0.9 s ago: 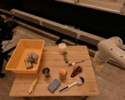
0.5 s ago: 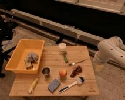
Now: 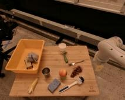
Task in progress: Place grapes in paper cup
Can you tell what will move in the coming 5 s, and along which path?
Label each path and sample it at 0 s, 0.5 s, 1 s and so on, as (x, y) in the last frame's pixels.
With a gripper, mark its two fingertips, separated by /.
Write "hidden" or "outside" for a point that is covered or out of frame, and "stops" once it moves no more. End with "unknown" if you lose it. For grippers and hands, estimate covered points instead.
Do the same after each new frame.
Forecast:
bunch of dark red grapes: (76, 71) (76, 71) (76, 71) (76, 71) (76, 71) (76, 71) (76, 71) (76, 72) (76, 72) (76, 71) (74, 67)
robot's right gripper: (95, 70)/(92, 59) (95, 70)/(92, 59) (95, 70)/(92, 59) (94, 71)/(90, 59) (85, 72)/(80, 62) (82, 70)/(77, 61) (81, 72)/(76, 63) (82, 73)/(76, 64) (79, 71)/(77, 68) (79, 69)/(78, 69) (77, 65)/(77, 64)

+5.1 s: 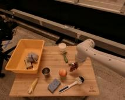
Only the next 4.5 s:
bunch of dark red grapes: (74, 67) (67, 61) (68, 61) (68, 56) (68, 52) (68, 47) (67, 44) (65, 42) (64, 43) (63, 44)
robot's right gripper: (76, 63)/(75, 63) (69, 57)/(69, 56) (69, 57)/(69, 56) (69, 56)/(69, 55) (69, 50)/(68, 49) (70, 44)/(69, 44) (69, 39)/(69, 38) (67, 38)/(66, 37) (65, 40)/(62, 37) (67, 44)/(60, 36)

